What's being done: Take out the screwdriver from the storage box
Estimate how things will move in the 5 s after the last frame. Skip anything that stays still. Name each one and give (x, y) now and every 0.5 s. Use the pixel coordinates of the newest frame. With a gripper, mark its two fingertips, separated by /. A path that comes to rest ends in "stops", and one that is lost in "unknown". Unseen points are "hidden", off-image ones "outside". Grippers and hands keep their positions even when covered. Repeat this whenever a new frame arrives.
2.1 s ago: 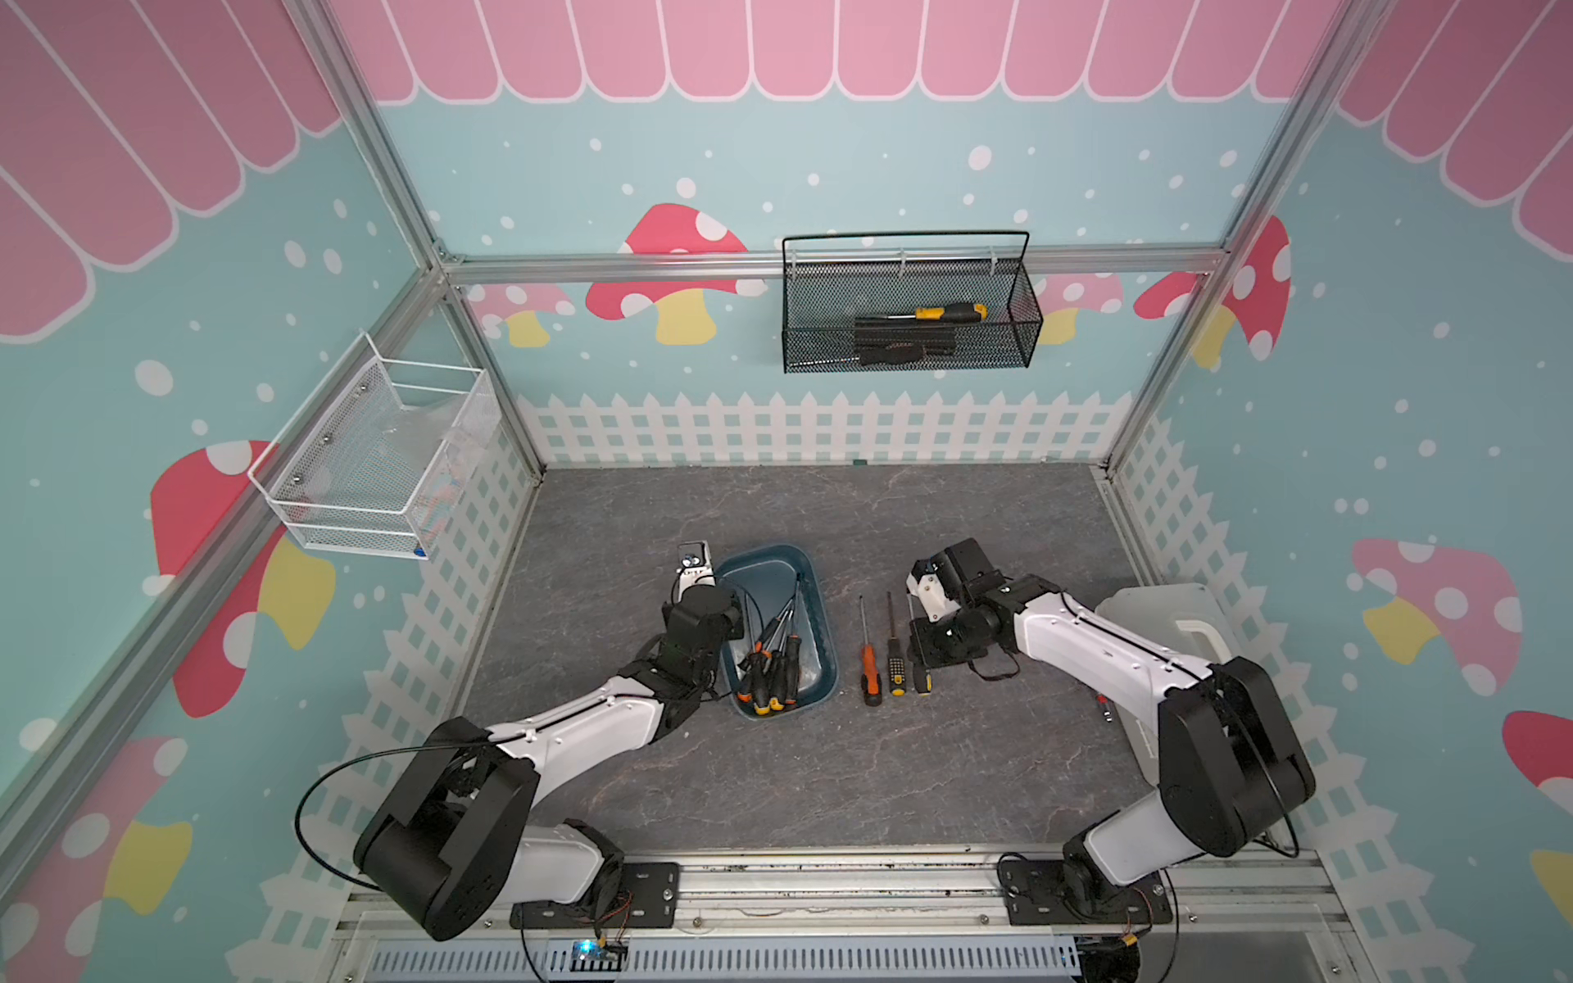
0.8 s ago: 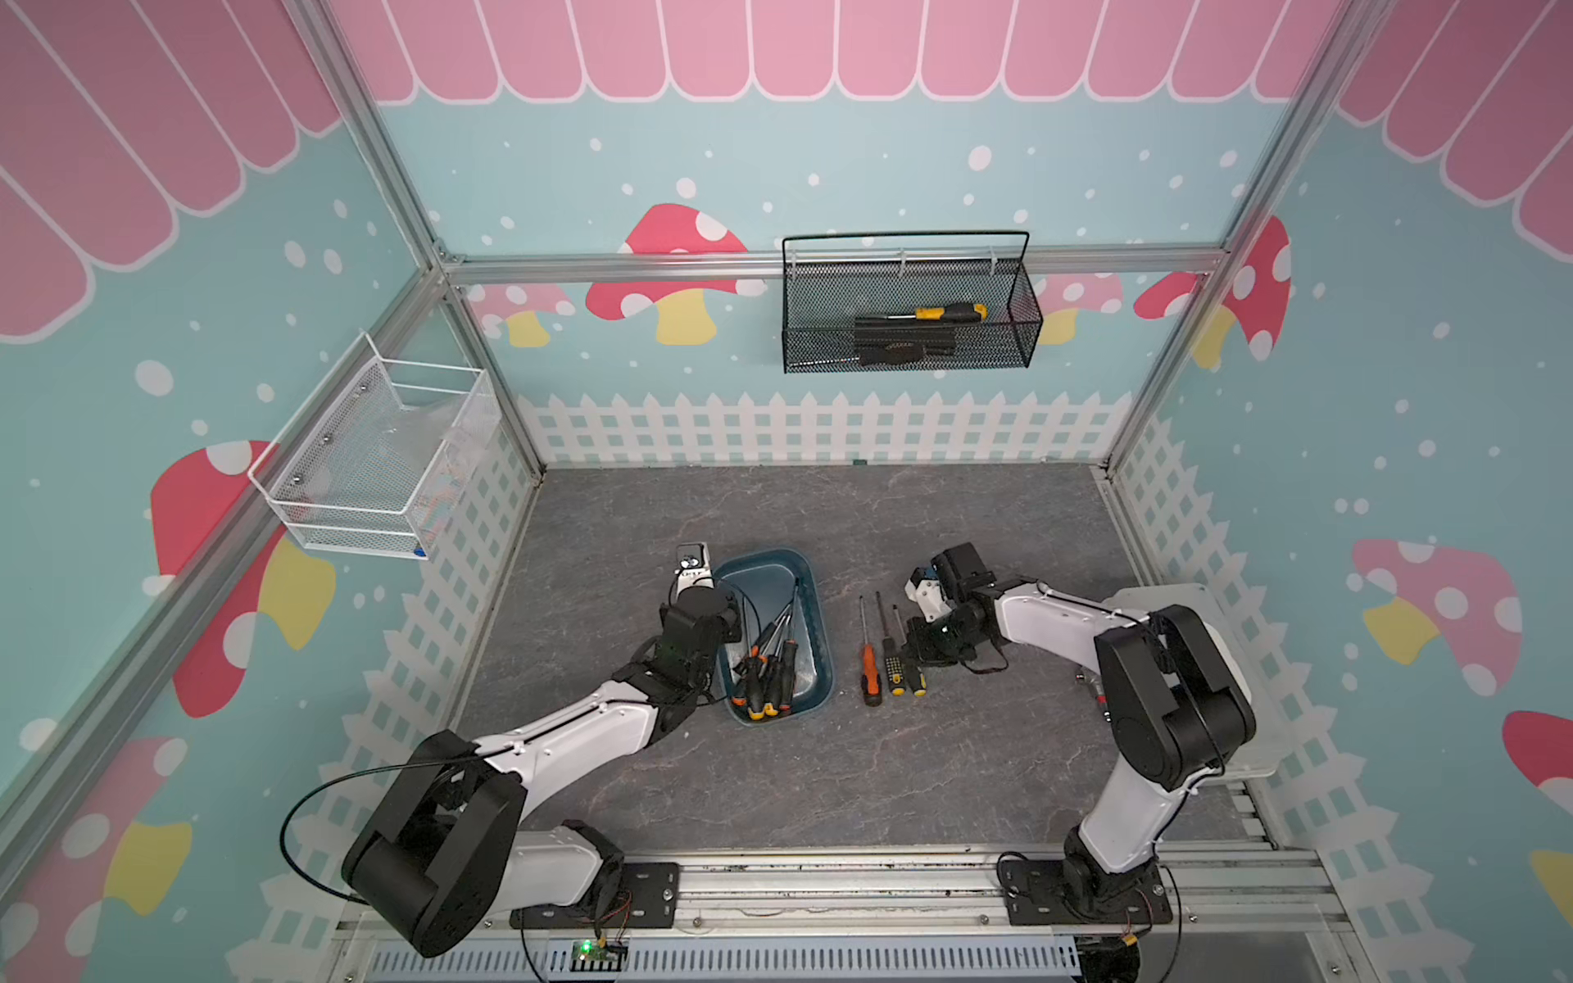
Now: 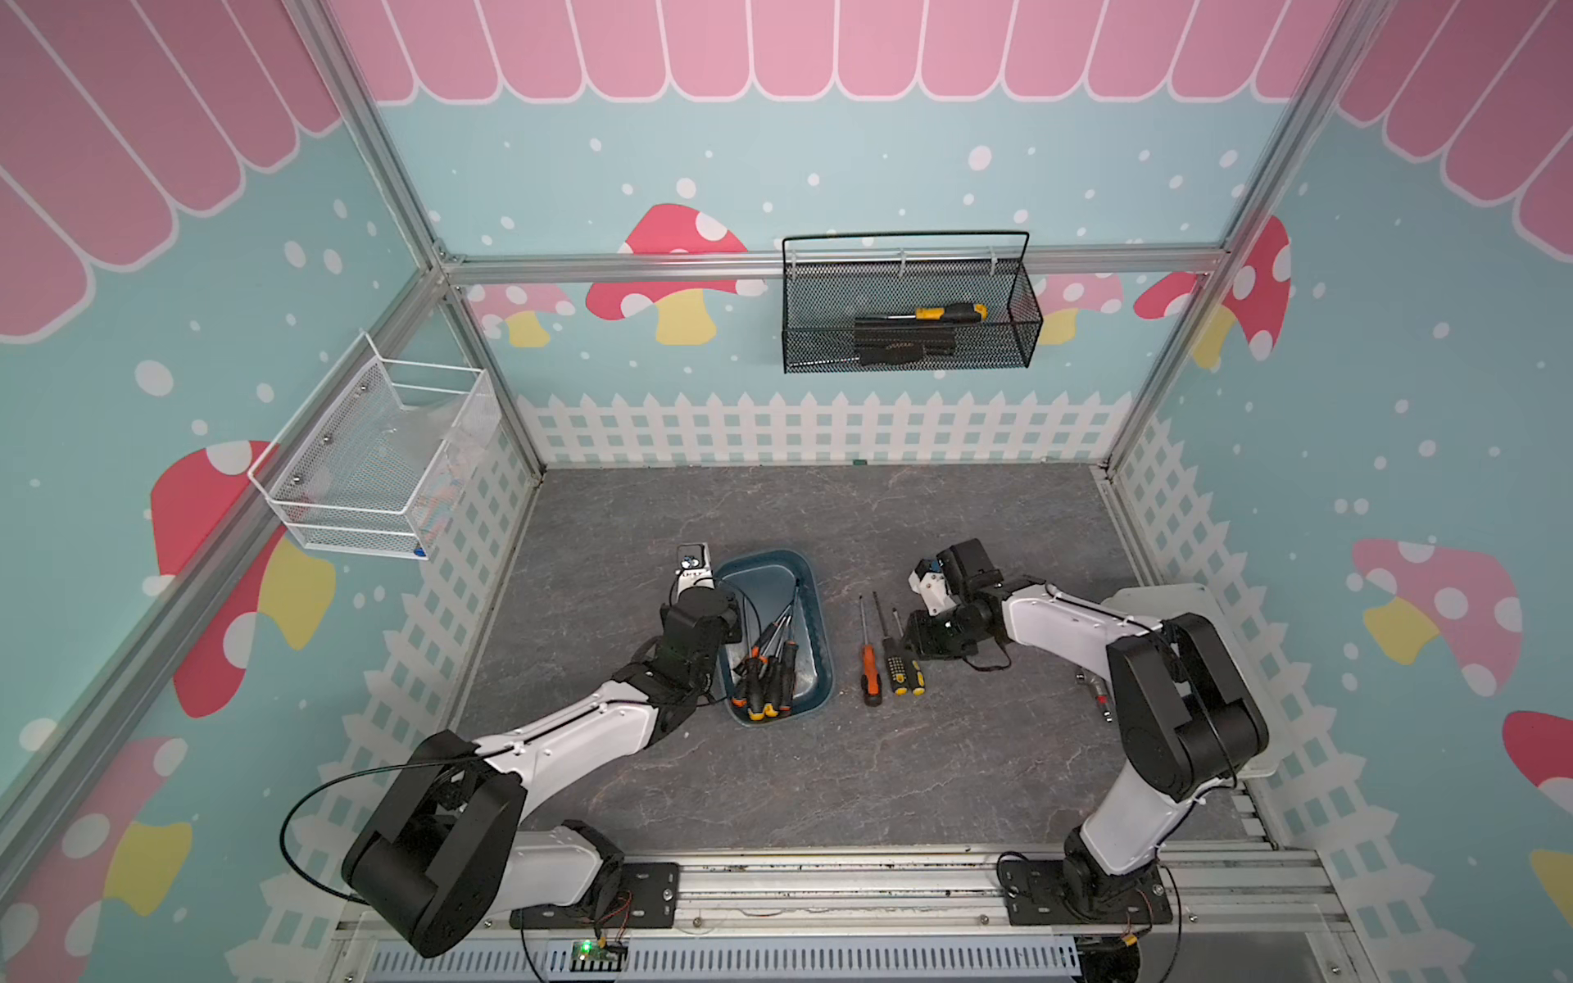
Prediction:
black screwdriver with orange cap: (789, 651) (791, 654) (791, 654) (791, 654) (791, 654) (788, 654) (789, 650) (805, 637) (827, 620) (862, 610) (930, 621)
robot's right gripper: (900, 649)/(916, 649) (906, 618)/(923, 617) (818, 663)/(842, 656) (774, 657)/(796, 651) (791, 660)/(812, 654) (788, 668)/(808, 663) (783, 659)/(796, 657) (797, 653)/(807, 651) (812, 646)/(822, 644) (854, 627)/(864, 624) (928, 647)/(939, 646)

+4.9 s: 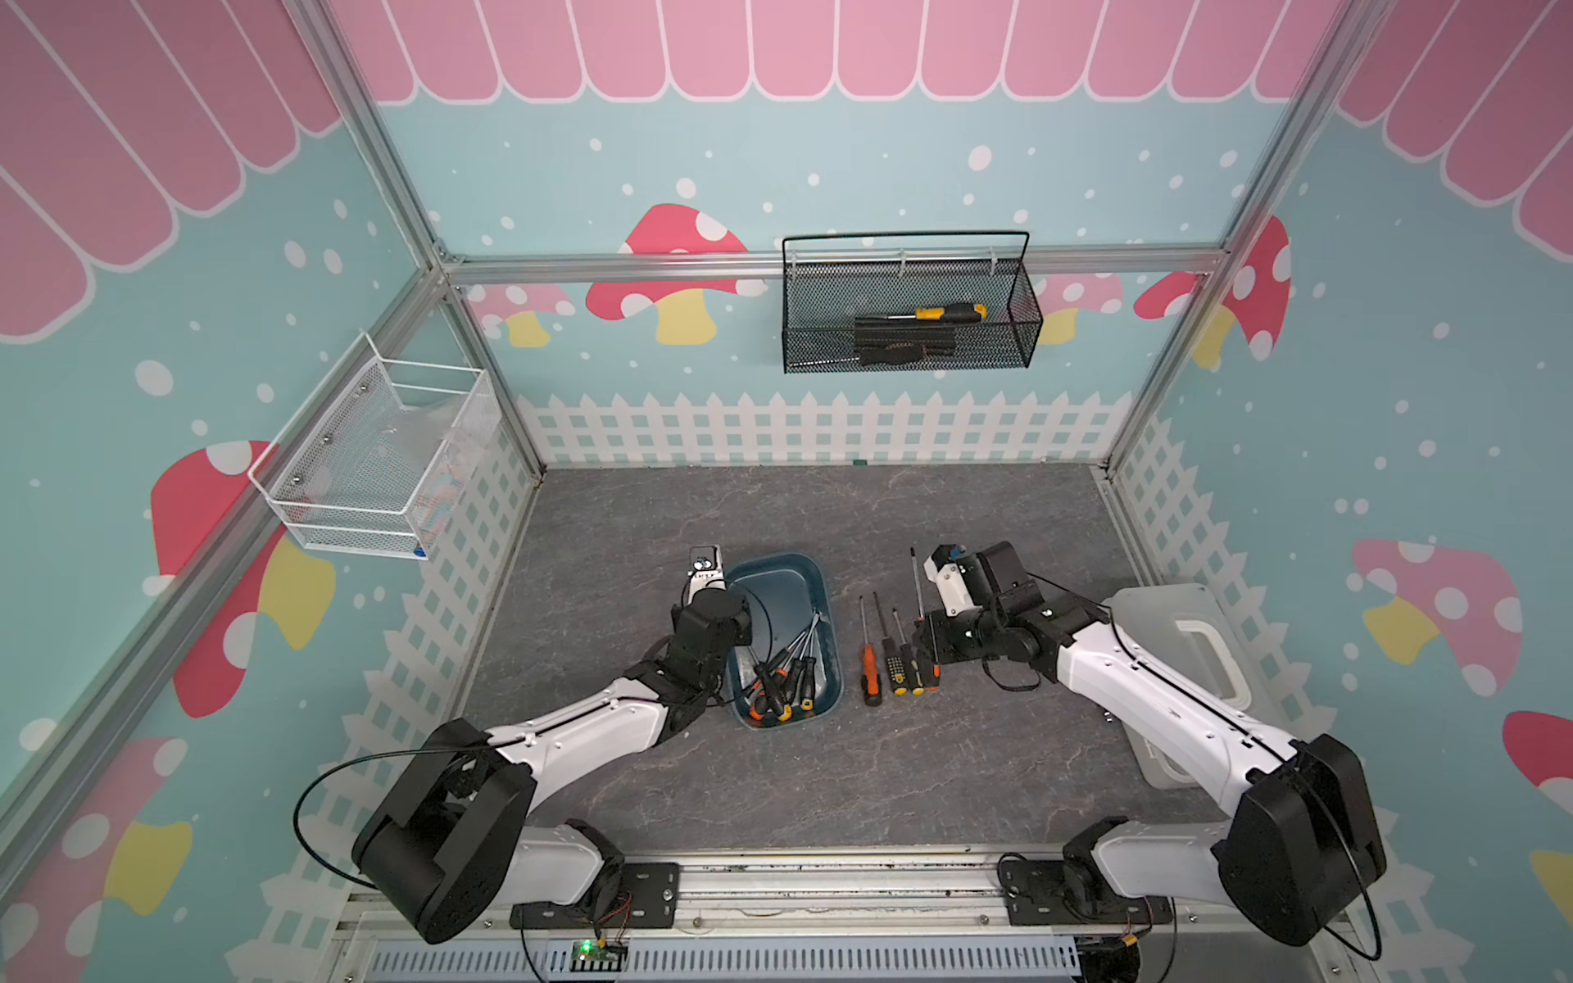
robot's right gripper: (916, 638)/(927, 637) (936, 653)/(947, 652) (927, 651)/(937, 651) (918, 645)/(928, 645) (919, 646)/(929, 646) (918, 647)/(928, 648) (918, 647)/(927, 648) (917, 647)/(928, 648) (922, 648)/(938, 650) (933, 622)/(952, 624) (879, 635)/(900, 631)

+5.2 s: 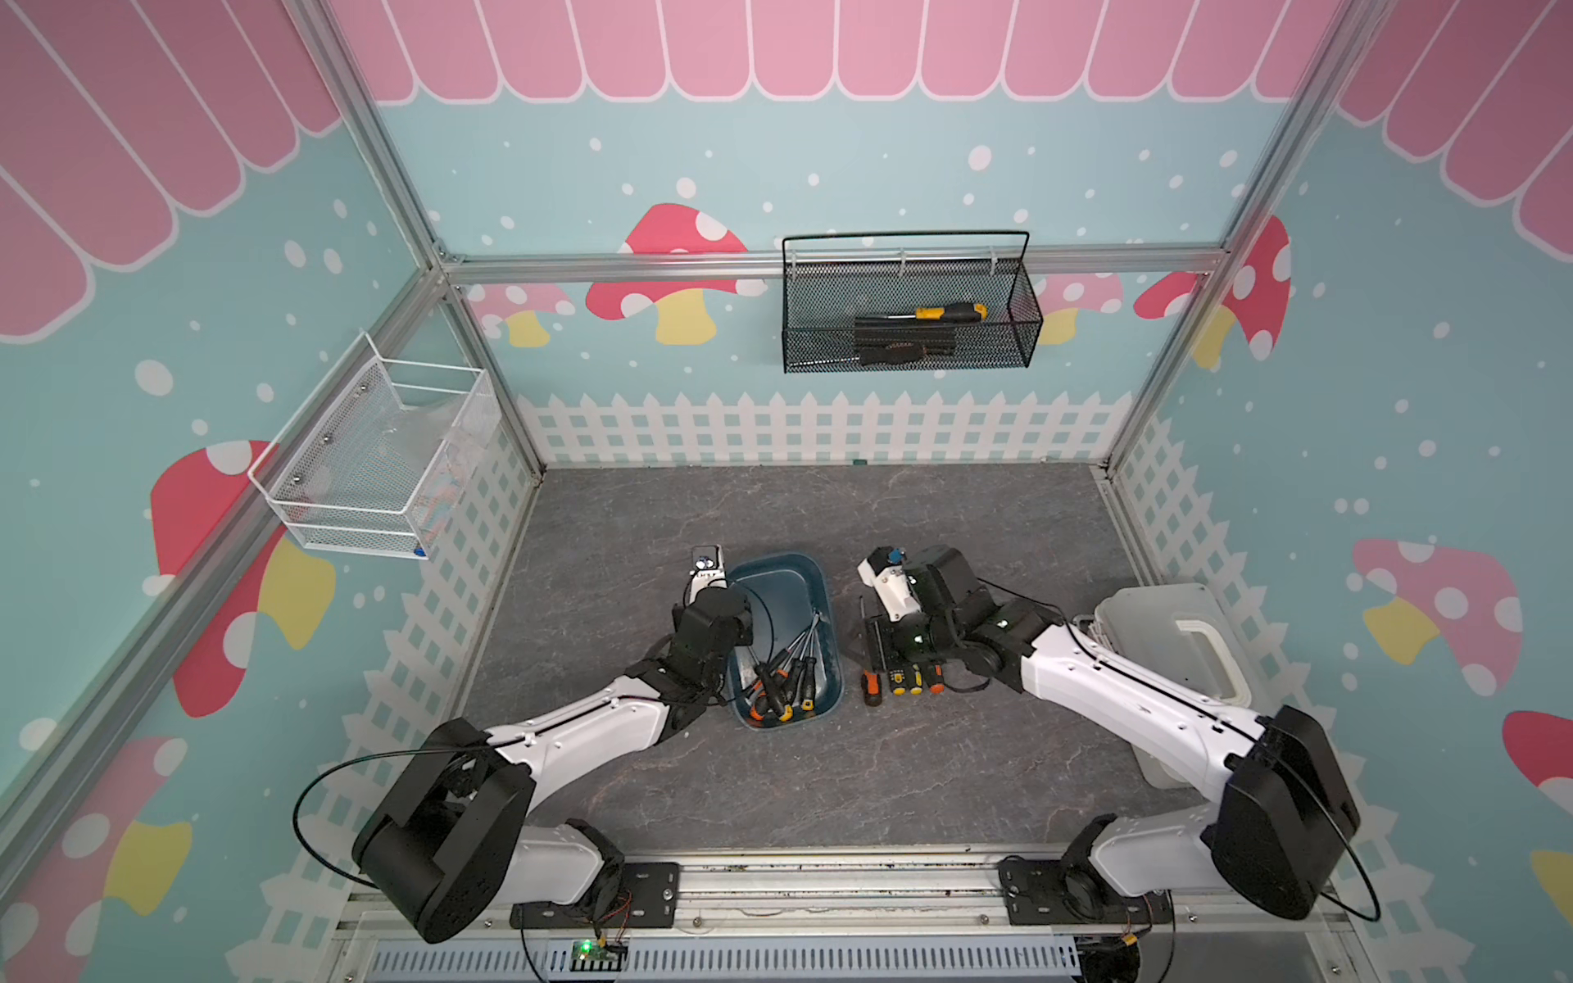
thick black and yellow screwdriver: (762, 666) (762, 666) (762, 666) (762, 666) (762, 666) (764, 664) (771, 651) (808, 627) (893, 614) (948, 624) (947, 628)
robot's right gripper: (842, 647)/(863, 641) (785, 665)/(808, 654) (769, 686)/(792, 674) (762, 682)/(784, 670) (757, 679)/(775, 669) (760, 679)/(771, 674) (764, 678)/(773, 674) (784, 660)/(793, 655) (907, 618)/(917, 616) (944, 643)/(954, 643) (944, 642)/(954, 642)

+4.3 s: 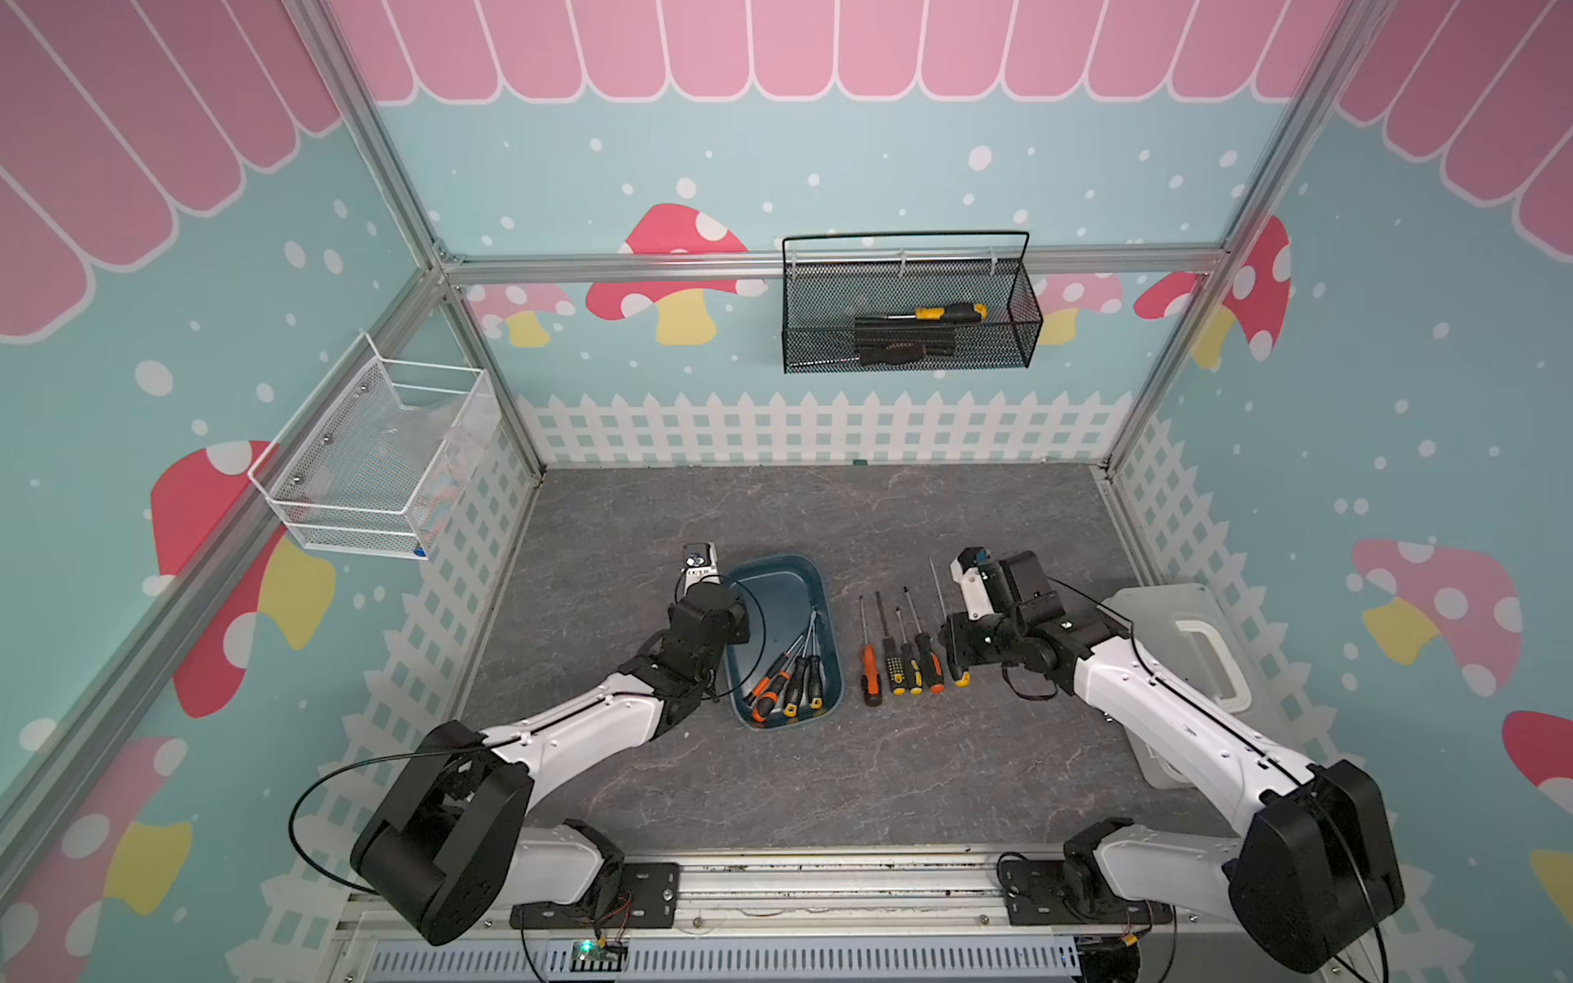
robot's right gripper: (942, 637)/(952, 636) (946, 646)/(956, 646) (941, 645)/(950, 645) (940, 646)/(949, 646) (938, 645)/(947, 645) (937, 643)/(950, 644) (938, 631)/(952, 632) (947, 616)/(963, 616) (873, 674)/(891, 670) (804, 658)/(822, 652) (800, 668)/(817, 662)

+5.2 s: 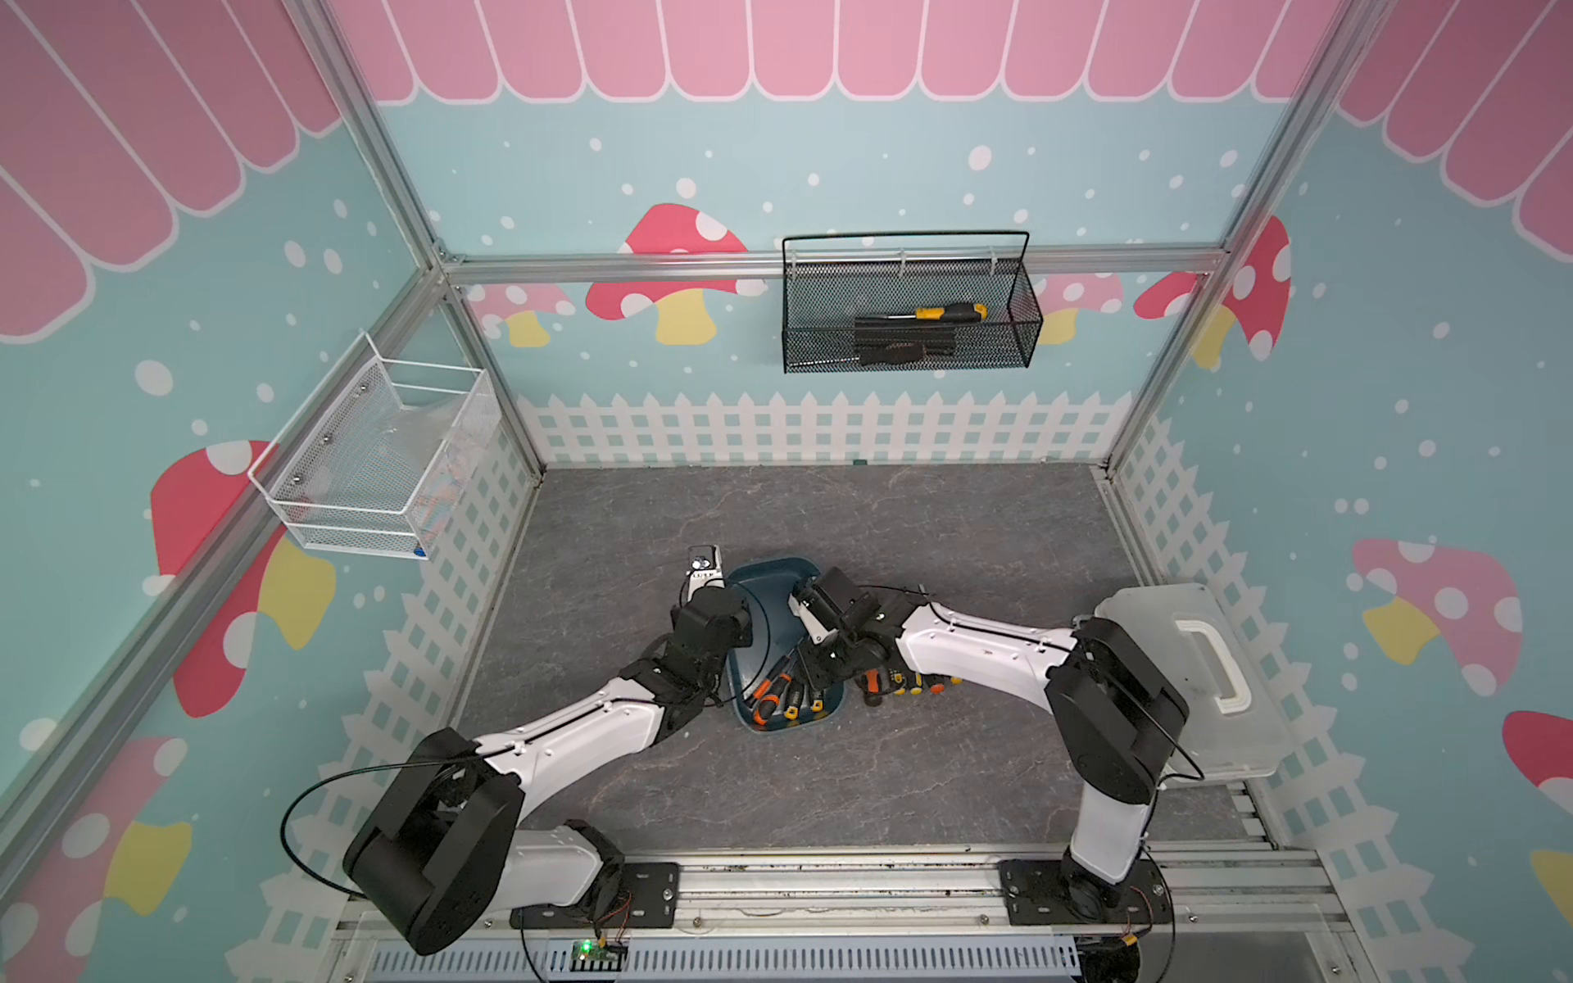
black screwdriver with yellow cap: (801, 671) (800, 665) (799, 658) (807, 648) (824, 642) (874, 618) (933, 617) (958, 626) stops
robot's right gripper: (798, 674)/(815, 667) (788, 673)/(805, 668) (789, 663)/(799, 660) (791, 660)/(800, 658) (819, 654)/(827, 652) (878, 619)/(887, 617) (929, 628)/(938, 627) (961, 631)/(970, 630) stops

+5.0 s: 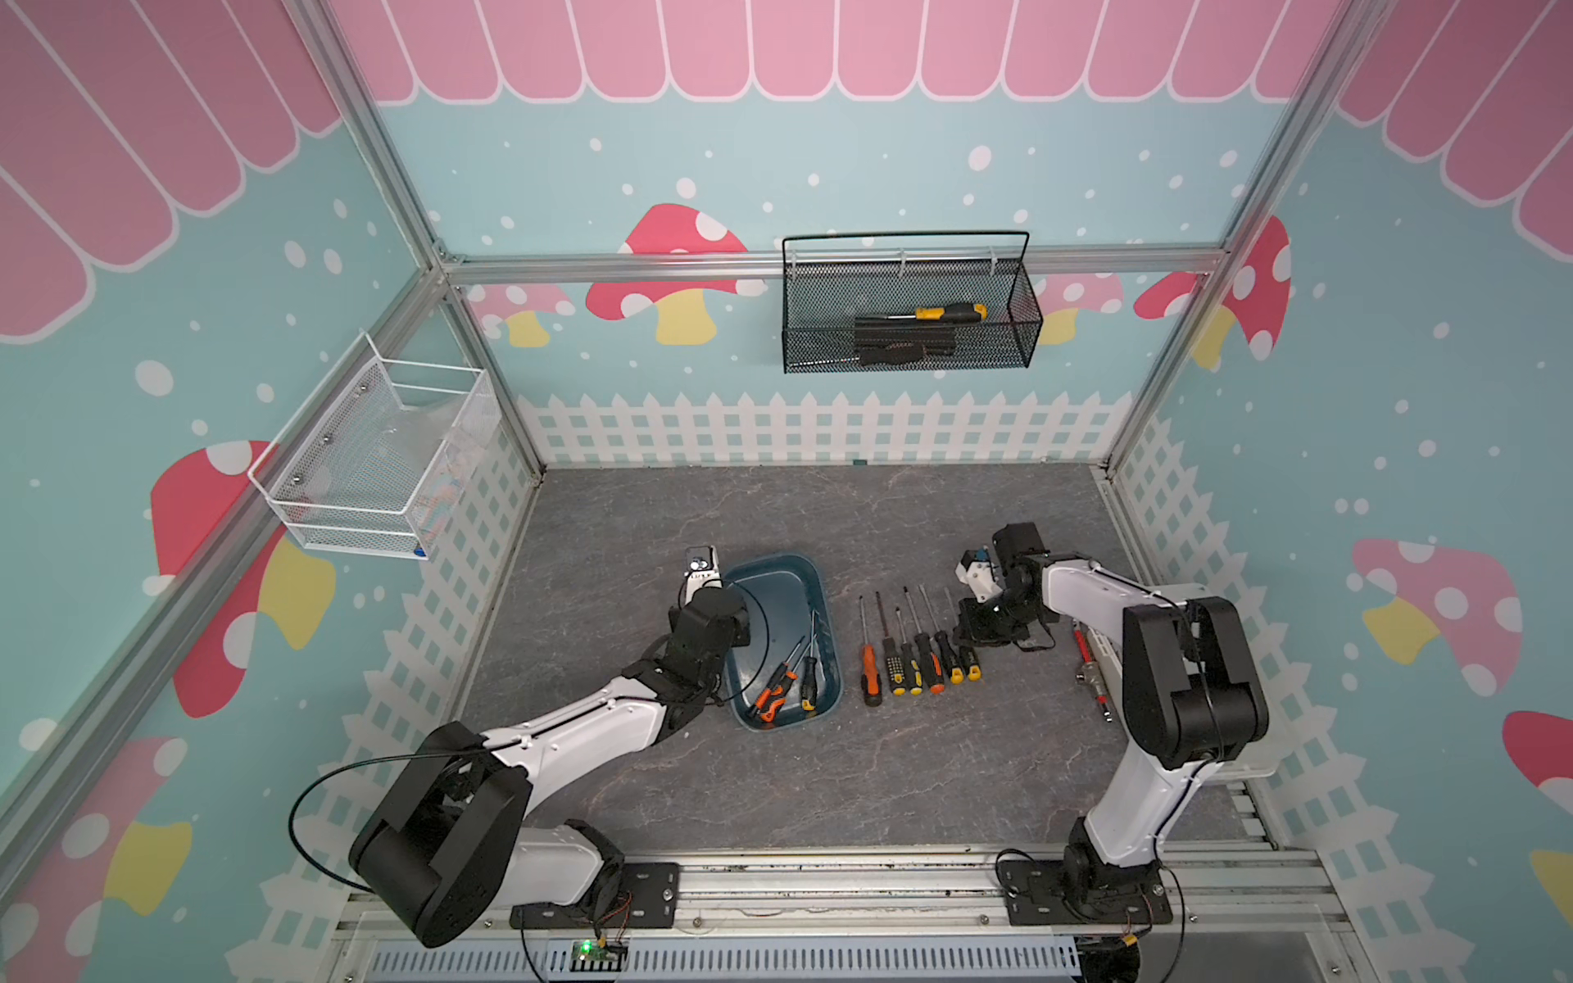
robot's right gripper: (957, 640)/(965, 640) (956, 640)/(963, 640) (952, 638)/(965, 638) (954, 619)/(968, 619) (929, 597)/(948, 595) (834, 663)/(854, 655) (799, 671)/(818, 662) (804, 684)/(822, 676) (800, 679)/(818, 672) stops

